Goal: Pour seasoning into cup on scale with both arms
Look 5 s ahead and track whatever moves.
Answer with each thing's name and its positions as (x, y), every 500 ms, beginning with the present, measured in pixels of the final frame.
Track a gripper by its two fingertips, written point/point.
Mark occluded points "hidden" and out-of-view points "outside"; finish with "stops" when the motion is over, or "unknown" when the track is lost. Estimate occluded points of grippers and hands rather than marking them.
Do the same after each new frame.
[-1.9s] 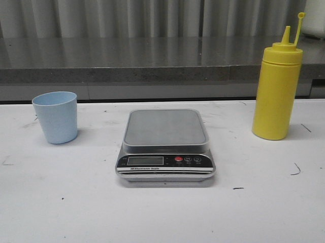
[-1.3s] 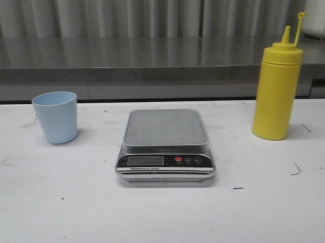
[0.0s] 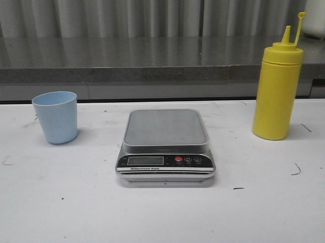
light blue plastic cup: (57, 117) (57, 117) (57, 117) (57, 117) (57, 117) (57, 117) (59, 114) (68, 88) (133, 91) (159, 96) (158, 99)
robot's left gripper: outside outside outside outside (14, 80)/(41, 80) (27, 104)/(53, 104) (41, 102)/(43, 102) (49, 73)/(50, 73) (124, 68)/(125, 68) (144, 80)/(145, 80) (142, 82)/(145, 82)

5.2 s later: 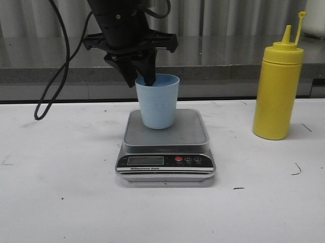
yellow squeeze bottle: (278, 89) (278, 89) (278, 89) (278, 89) (278, 89) (278, 89) (278, 89) (278, 89) (278, 88) (277, 88) (277, 74)
robot's left gripper: (137, 81)/(150, 82) (124, 36)/(146, 36) outside outside stops
robot's right gripper: outside outside outside outside outside outside (315, 85)/outside (290, 100)/outside (268, 98)/(302, 99) (252, 99)/(283, 101) (256, 96)/(282, 96)

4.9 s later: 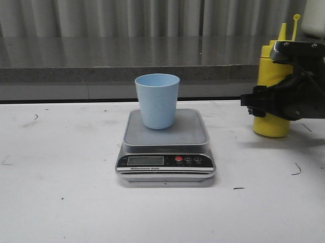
yellow squeeze bottle: (276, 86) (281, 30) (259, 29) (238, 31) (232, 32) (228, 28) (270, 15) (306, 9) (303, 44) (292, 74) (281, 81)
robot's right gripper: (255, 100)/(281, 102) (266, 47)/(291, 33) (239, 61)/(245, 38) (253, 51)/(250, 25) (250, 39)/(238, 14) (247, 39)/(238, 13) (256, 35)/(269, 9) (300, 18)/outside (295, 71)/(324, 66) (270, 95)/(295, 91) (260, 95)/(283, 94)

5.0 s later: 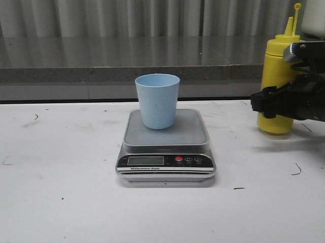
yellow squeeze bottle: (281, 81) (280, 88) stops
robot's right gripper: (259, 96)/(283, 94) (254, 101)/(282, 99) (267, 106)/(299, 105) (312, 129)/outside outside outside stops

